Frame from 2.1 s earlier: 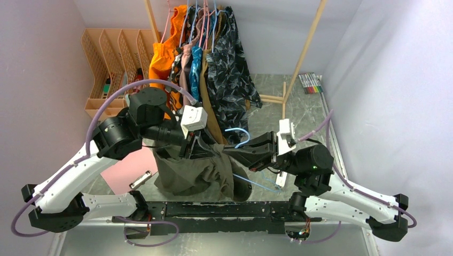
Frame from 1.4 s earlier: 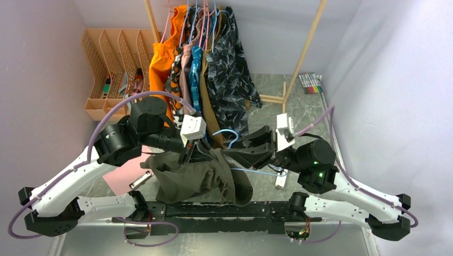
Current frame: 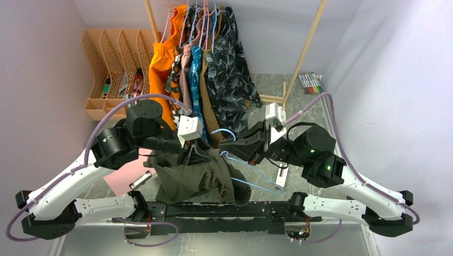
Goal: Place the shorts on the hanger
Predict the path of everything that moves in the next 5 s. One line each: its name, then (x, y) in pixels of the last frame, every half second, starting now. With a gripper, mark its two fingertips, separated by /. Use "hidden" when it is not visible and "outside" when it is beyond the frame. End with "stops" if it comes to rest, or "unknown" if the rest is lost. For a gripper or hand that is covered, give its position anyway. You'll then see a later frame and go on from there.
olive green shorts: (198, 176) (199, 176) (199, 176) (200, 176) (199, 177) (199, 178) (198, 178) (202, 177) (204, 176) (207, 176) (208, 177)
light blue wire hanger: (222, 163) (221, 165) (221, 167) (220, 168) (222, 166) (224, 164) (226, 163) (231, 159) (231, 161) (229, 164) (231, 166)
robot's left gripper: (216, 154)/(215, 161) (223, 152)/(222, 160) (206, 137)/(204, 165) (207, 143)/(208, 158) (207, 141)/(207, 158) (210, 152)/(210, 153) (210, 152)/(210, 153) (215, 148)/(215, 149) (214, 150)/(214, 151) (223, 146)/(223, 147) (232, 141)/(231, 146)
robot's right gripper: (219, 143)/(219, 143) (217, 141)/(217, 141) (219, 144)/(219, 143) (218, 144)/(218, 143) (219, 144)/(219, 143) (220, 143)/(220, 143) (222, 142)/(222, 141) (225, 138)/(225, 137) (228, 140)/(228, 140) (223, 141)/(223, 141) (229, 139)/(229, 139)

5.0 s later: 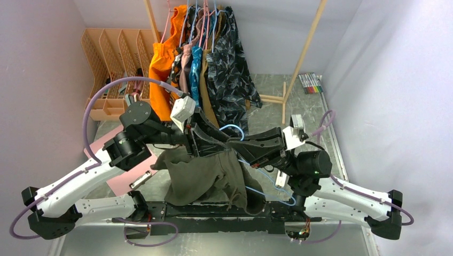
olive green shorts: (208, 177) (203, 180) (201, 180) (197, 182) (196, 183) (197, 184) (198, 186) (196, 188) (195, 190) (194, 190) (188, 193)
robot's left gripper: (231, 140)/(231, 148) (230, 144)/(228, 159) (206, 129)/(204, 160) (204, 145)/(206, 168) (185, 140)/(189, 168) (195, 148)/(197, 163) (204, 158)/(203, 164) (215, 157)/(214, 165) (201, 146)/(198, 172) (182, 154)/(185, 177) (185, 152)/(189, 173)

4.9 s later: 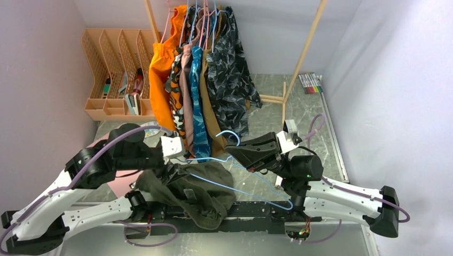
light blue wire hanger: (229, 171) (230, 173) (230, 171) (229, 169) (227, 168) (228, 170) (229, 173) (228, 175) (228, 175) (227, 180) (224, 187)
robot's left gripper: (186, 153)/(190, 173) (197, 149)/(199, 172) (210, 164)/(210, 165) (205, 163)/(205, 164) (206, 166)/(206, 166) (204, 161)/(204, 168) (162, 150)/(180, 159) (148, 181)/(170, 175) (147, 183)/(167, 177) (156, 181)/(158, 180) (145, 173)/(168, 166)
robot's right gripper: (226, 145)/(226, 144) (222, 148)/(222, 148) (220, 149)/(220, 148) (227, 152)/(229, 137) (215, 162)/(219, 148) (217, 159)/(217, 158) (222, 160)/(222, 160) (217, 163)/(217, 163) (217, 165)/(217, 164) (221, 167)/(221, 167) (211, 178)/(211, 178)

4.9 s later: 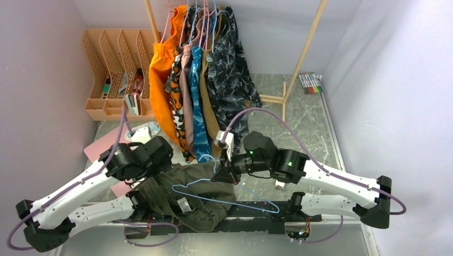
olive green shorts: (187, 196) (187, 195) (186, 196) (186, 196) (186, 197) (181, 192) (181, 187) stops
light blue wire hanger: (224, 187) (230, 186) (218, 184) (211, 189) (203, 196) (187, 180) (193, 178) (197, 178) stops
robot's left gripper: (145, 173)/(168, 166) (144, 174)/(167, 169) (142, 164)/(165, 157) (139, 162)/(162, 154) (138, 163)/(161, 154) (137, 160)/(159, 150) (135, 154)/(158, 145) (144, 151)/(166, 148) (148, 157)/(167, 158) (149, 160)/(165, 162) (157, 157)/(157, 157)
robot's right gripper: (212, 178)/(212, 178) (218, 175)/(218, 174) (207, 173)/(207, 173) (197, 179)/(197, 179) (186, 188)/(186, 187) (174, 168)/(174, 167) (188, 160)/(188, 160) (193, 160)/(193, 159) stops

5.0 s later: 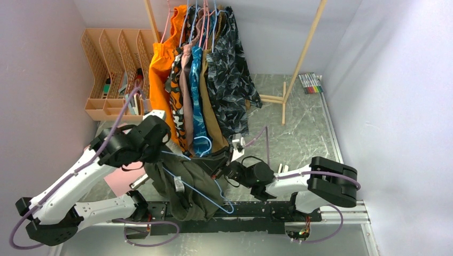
olive green shorts: (182, 185) (174, 159) (160, 131) (165, 123) (164, 128) (173, 126) (183, 132) (199, 146) (208, 156) (208, 162) (207, 163)
light blue wire hanger: (195, 175) (185, 154) (179, 130) (188, 123) (196, 123) (205, 126) (224, 138) (234, 149) (237, 156) (233, 159) (231, 160)
robot's left gripper: (157, 155)/(158, 156) (158, 131)/(159, 131) (181, 108)/(182, 108) (188, 110)/(188, 110) (201, 110)/(213, 119) (185, 107)/(193, 124) (114, 83)/(119, 129) (210, 86)/(217, 118) (223, 116)/(222, 148) (229, 134)/(228, 163) (225, 146)/(225, 161)
robot's right gripper: (192, 157)/(192, 157) (184, 135)/(184, 135) (172, 102)/(172, 102) (194, 99)/(194, 98) (203, 99)/(203, 99) (213, 101)/(213, 101) (236, 118)/(236, 118) (244, 134)/(244, 134) (240, 140)/(241, 139) (236, 144)/(236, 144) (233, 147)/(233, 146)

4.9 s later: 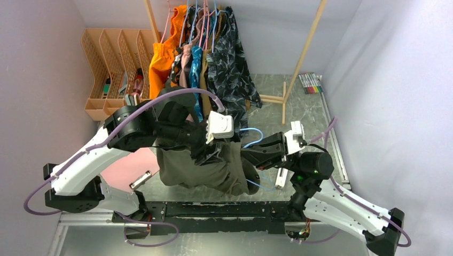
olive green shorts: (207, 163) (203, 168) (190, 168) (168, 145) (175, 142) (175, 140) (176, 138) (179, 139) (189, 151) (195, 160) (199, 160)
light blue wire hanger: (231, 160) (226, 158) (193, 144) (162, 111) (180, 107) (176, 102) (173, 98) (174, 101) (189, 124) (200, 141) (206, 143)
robot's left gripper: (225, 145)/(225, 162) (223, 155)/(223, 156) (194, 140)/(195, 141) (151, 114)/(152, 115) (170, 108)/(171, 109) (166, 104)/(167, 105) (164, 101)/(165, 101) (163, 102)/(164, 102) (170, 126)/(171, 127) (179, 143)/(179, 145) (187, 145)/(188, 147)
robot's right gripper: (234, 146)/(234, 146) (231, 151)/(230, 144) (253, 126)/(263, 104) (249, 126)/(265, 122) (219, 138)/(233, 132) (220, 140)/(234, 134) (218, 138)/(230, 134) (221, 135)/(222, 135) (250, 117)/(250, 117) (264, 121)/(264, 121) (265, 115)/(266, 115)

